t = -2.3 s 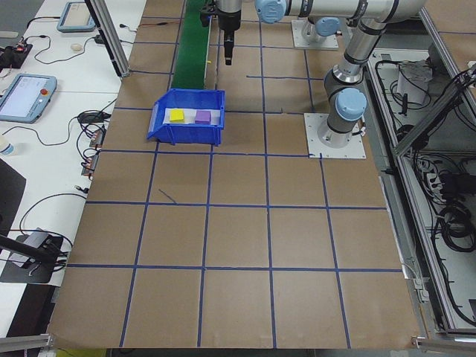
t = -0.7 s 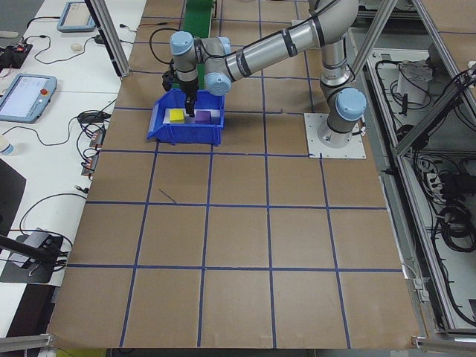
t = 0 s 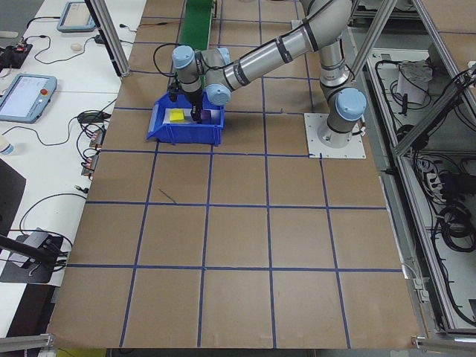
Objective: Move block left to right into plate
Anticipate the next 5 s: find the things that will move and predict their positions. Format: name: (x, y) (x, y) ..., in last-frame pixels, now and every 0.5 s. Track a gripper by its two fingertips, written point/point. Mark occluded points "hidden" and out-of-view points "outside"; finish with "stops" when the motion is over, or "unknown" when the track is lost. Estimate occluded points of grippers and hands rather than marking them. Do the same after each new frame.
purple block: (203, 118) (197, 99) (191, 81) (187, 75) (185, 74) (183, 73) (183, 68) (184, 64) (185, 60) (186, 55) hidden
robot's left gripper: (200, 120)/(201, 115) (193, 108)/(194, 103) (187, 82)/(187, 77) (181, 73)/(182, 66) (181, 78)/(183, 64) (180, 66)/(183, 51) (169, 85)/(170, 70) (171, 107)/(170, 92) (176, 119)/(174, 104) (175, 122)/(175, 114) (174, 118)/(174, 112)
robot's right gripper: outside outside outside outside outside outside (204, 13)/(207, 5) (192, 27)/(195, 20) (193, 31)/(196, 25) stops

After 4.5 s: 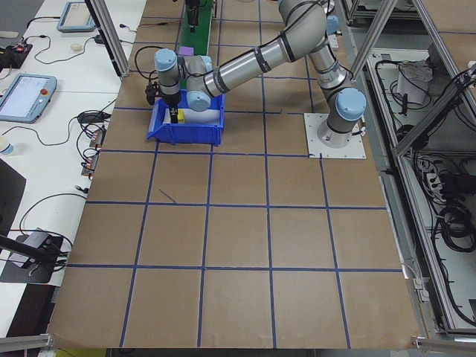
yellow block: (176, 116) (178, 108) (181, 97) (188, 82) (194, 66) (189, 70) (187, 73) (187, 75) (187, 74) (187, 72) (188, 69)
robot's left gripper: (175, 122)/(175, 115) (174, 117)/(174, 111) (180, 96)/(180, 90) (192, 71)/(192, 65) (192, 69)/(193, 63) (186, 73)/(187, 68) (184, 76)/(185, 70) (184, 78)/(185, 72) (184, 81)/(186, 67) (185, 74)/(187, 61) (200, 68)/(199, 53)
robot's right gripper: (193, 31)/(196, 25) (193, 31)/(196, 25) (192, 32)/(196, 26) (193, 33)/(196, 28) (191, 35)/(194, 29) (188, 37)/(191, 32) (190, 35)/(189, 31) (192, 7)/(188, 1) outside outside outside

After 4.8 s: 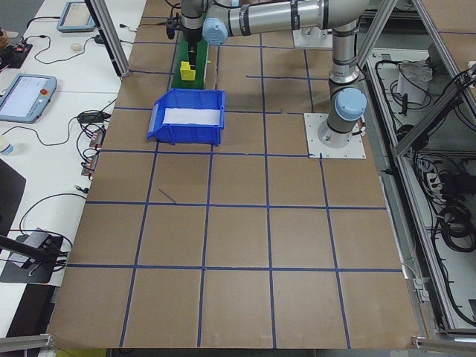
yellow block: (187, 71) (188, 66) (189, 62) (189, 58) (190, 53) (191, 49) (192, 45) (193, 41) (193, 38) (193, 34) (193, 31)
robot's left gripper: (193, 68)/(193, 54) (215, 62)/(215, 47) (230, 55)/(229, 40) stops
robot's right gripper: outside outside outside outside (193, 10)/(196, 4) (192, 19)/(195, 15) (191, 22)/(195, 18) (191, 25)/(196, 21) (190, 28)/(196, 25) (190, 29)/(196, 26) (192, 34)/(194, 33)

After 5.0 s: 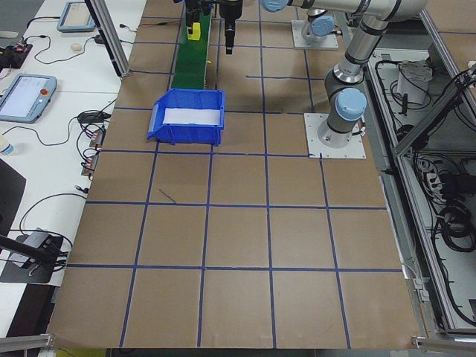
robot's right gripper: (192, 34)/(194, 33) (195, 20)/(195, 17) outside outside outside outside outside outside outside outside outside

